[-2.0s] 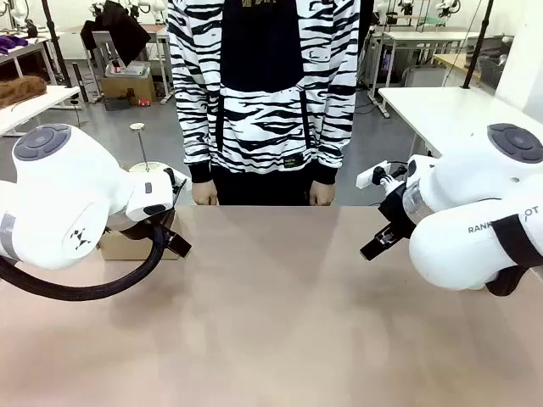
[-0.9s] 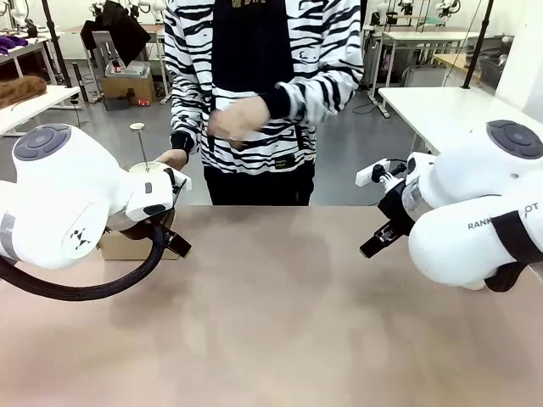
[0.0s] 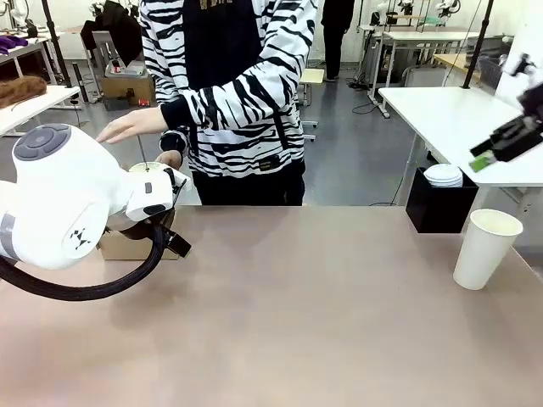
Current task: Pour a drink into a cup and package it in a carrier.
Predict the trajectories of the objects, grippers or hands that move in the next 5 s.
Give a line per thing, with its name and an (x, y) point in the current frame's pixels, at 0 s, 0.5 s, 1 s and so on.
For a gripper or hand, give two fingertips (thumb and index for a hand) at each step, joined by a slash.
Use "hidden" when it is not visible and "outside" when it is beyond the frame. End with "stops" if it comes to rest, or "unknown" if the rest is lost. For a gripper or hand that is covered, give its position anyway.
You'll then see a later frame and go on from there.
hand on the right: (120, 137)/(97, 141) (124, 140)/(103, 145) (126, 144)/(107, 148) (127, 148)/(108, 151) (128, 150)/(109, 153) (128, 153)/(108, 153) (131, 157)/(111, 157) (134, 162)/(115, 160) (137, 167)/(118, 164) stops
robot's right gripper: (471, 155)/(468, 166) (479, 170)/(484, 182) (497, 169)/(504, 180) outside outside (524, 225)/(535, 247) (512, 228)/(520, 251) (507, 227)/(513, 249) (496, 231)/(502, 253) (480, 236)/(490, 259) (460, 243)/(473, 266)

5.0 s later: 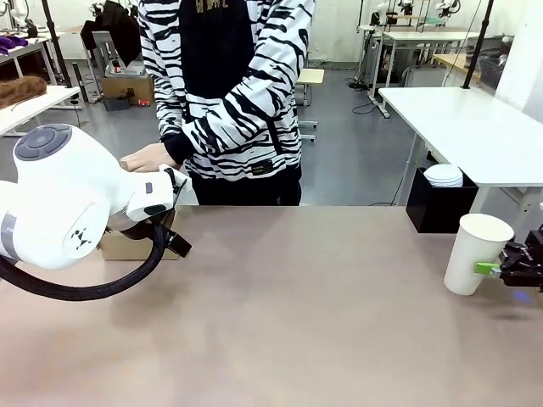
white paper cup: (477, 254) (474, 254) (473, 254) (433, 205) (377, 183) (343, 185) stops
glass French press: (153, 193) (155, 186) (168, 123) (184, 111) (190, 107) (190, 108) (210, 105) (246, 109) (283, 124) (301, 137) (304, 141)
hand on the left: (161, 165)/(167, 176) (165, 161)/(166, 173) (168, 94)/(163, 103) (176, 82)/(174, 93) (179, 78)/(178, 90) (180, 78)/(179, 90) (200, 75)/(197, 87) (234, 78)/(234, 90) (272, 92)/(269, 107) (296, 104)/(291, 120) (307, 105)/(301, 122)
hand on the right: (138, 168)/(120, 161) (146, 157)/(127, 159) (157, 90)/(137, 90) (177, 74)/(158, 74) (183, 68)/(165, 68) (182, 68)/(163, 65) (214, 65)/(193, 57) (260, 69)/(241, 58) (291, 80)/(289, 78) (307, 91)/(321, 101) (314, 98)/(331, 112)
robot's right gripper: (460, 243)/(473, 266) (452, 244)/(461, 261) (453, 243)/(461, 259) (438, 188)/(442, 201) (356, 178)/(346, 184) (337, 176)/(324, 183) stops

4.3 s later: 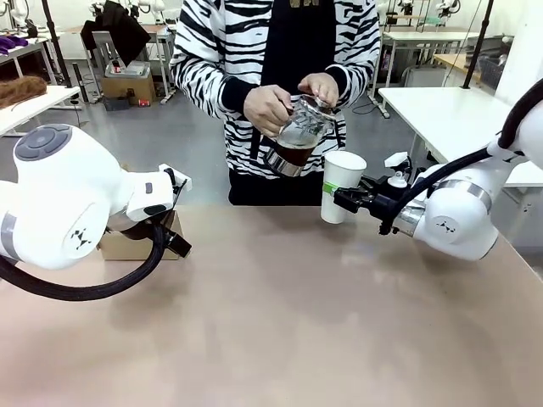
glass French press: (300, 136) (303, 139) (306, 143) (309, 147) (309, 147) (311, 146) (310, 148) (294, 151) (255, 155) (196, 176) (149, 193)
hand on the left: (291, 103)/(288, 119) (303, 105)/(297, 121) (314, 106)/(306, 123) (326, 107)/(316, 125) (330, 106)/(322, 125) (333, 104)/(326, 124) (326, 106)/(319, 127) (296, 114)/(290, 133) (244, 130)/(243, 144) (198, 149)/(200, 162) (166, 171)/(168, 181)
hand on the right: (305, 88)/(316, 97) (312, 95)/(327, 108) (319, 102)/(337, 119) (326, 109)/(348, 130) (328, 109)/(352, 132) (330, 109)/(355, 134) (325, 106)/(348, 128) (300, 105)/(310, 116) (253, 115)/(241, 109) (201, 140)/(184, 137) (187, 163)/(171, 164)

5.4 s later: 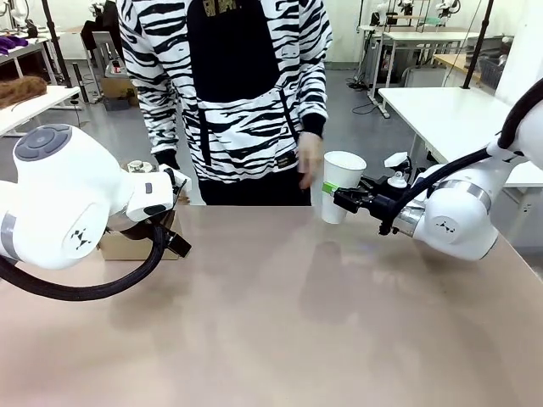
white plastic lid: hidden hidden (440, 126) (394, 142) (347, 159) stops
hand on the left: (187, 199)/(178, 204) (245, 203)/(240, 212) (303, 206)/(303, 219) (331, 206)/(335, 222) (335, 204)/(343, 220) (335, 204)/(342, 219) (334, 204)/(342, 218) (334, 204)/(342, 218) (334, 203)/(342, 218) (334, 203)/(342, 218) (311, 200)/(317, 213)
hand on the right: (301, 172)/(303, 187) (352, 152)/(365, 169) (402, 131)/(427, 150) (384, 134)/(401, 154) (333, 153)/(344, 167) (324, 161)/(333, 170) (325, 161)/(330, 170) (323, 163)/(331, 168) (321, 165)/(333, 166) (319, 156)/(332, 168) (324, 154)/(336, 171)

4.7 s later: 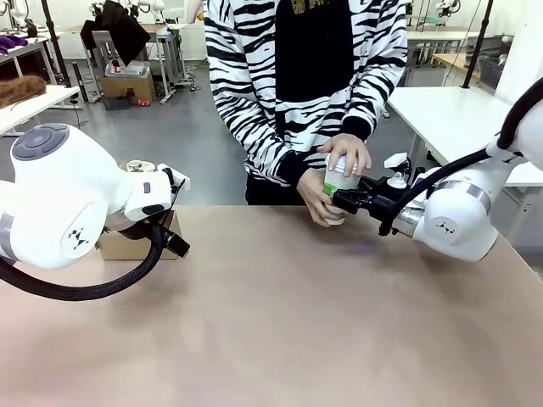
white paper cup: (341, 188) (341, 188) (340, 188) (340, 188) (340, 188) (347, 170) (371, 123) (396, 76) (405, 59) stops
glass French press: (148, 193) (148, 193) (148, 193) (148, 193) (148, 193) (177, 182) (280, 148) (384, 114) (430, 84) (441, 75) (462, 80)
white plastic lid: (345, 161) (345, 161) (345, 161) (345, 161) (345, 162) (351, 139) (377, 82) (403, 24) (413, 1) stops
hand on the left: (334, 203)/(342, 218) (295, 197)/(300, 210) (256, 191)/(258, 202) (216, 182)/(213, 190) (174, 170)/(166, 175) (173, 165)/(161, 167) outside outside outside (435, 73)/(433, 82) (461, 74)/(456, 83)
hand on the right: (318, 150)/(331, 170) (328, 157)/(339, 172) (339, 164)/(347, 174) (337, 173)/(344, 181) (327, 184)/(333, 192) (329, 167)/(335, 176) outside outside outside outside outside
robot's left gripper: (186, 254)/(157, 235) (186, 254)/(157, 235) (186, 254)/(157, 235) (186, 254)/(157, 235) (186, 254)/(157, 235) (186, 254)/(157, 235) (186, 254)/(157, 235) (186, 254)/(157, 235) (186, 254)/(157, 235) (186, 253)/(158, 235) (165, 210)/(133, 202)
robot's right gripper: (337, 179)/(323, 186) (336, 181)/(323, 188) (337, 179)/(323, 187) (337, 179)/(323, 187) (337, 179)/(323, 187) (339, 162)/(327, 169) (365, 79)/(353, 81) (392, 50)/(380, 49) stops

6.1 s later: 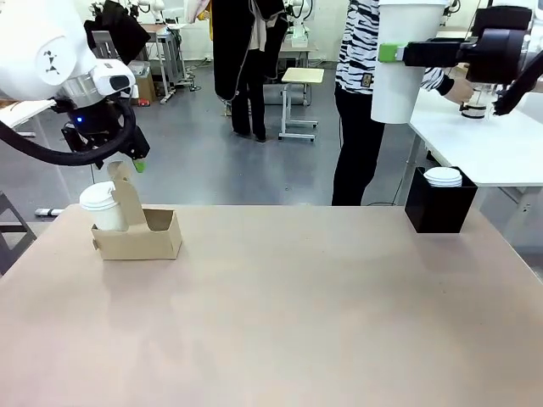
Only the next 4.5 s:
cardboard cup carrier: (137, 225) (137, 225) (138, 225) (138, 225) (146, 194) (182, 205) (230, 244) (254, 271) (259, 282) (262, 288)
white lidded coffee cup: (108, 215) (108, 215) (108, 215) (109, 215) (112, 182) (146, 190) (196, 228) (223, 256) (229, 267) (233, 274)
hand on the left: (473, 89)/(468, 99) (435, 94)/(434, 104) (339, 113)/(335, 119) (299, 126)/(295, 131) (270, 128)/(267, 133) (269, 128)/(264, 133) outside outside outside outside
hand on the right: outside outside outside (359, 114)/(363, 120) (345, 120)/(350, 125) (343, 131)/(347, 137) (334, 140)/(337, 145) (334, 149)/(338, 152) (344, 160)/(349, 159) (350, 167)/(356, 163)
robot's left gripper: (134, 173)/(115, 171) (130, 176)/(126, 176) (126, 178)/(124, 178) (126, 178)/(125, 178) (128, 144)/(127, 144) (169, 132)/(168, 132) (225, 175)/(224, 175) (262, 221)/(261, 221) (269, 235)/(268, 234) (285, 231)/(254, 230)

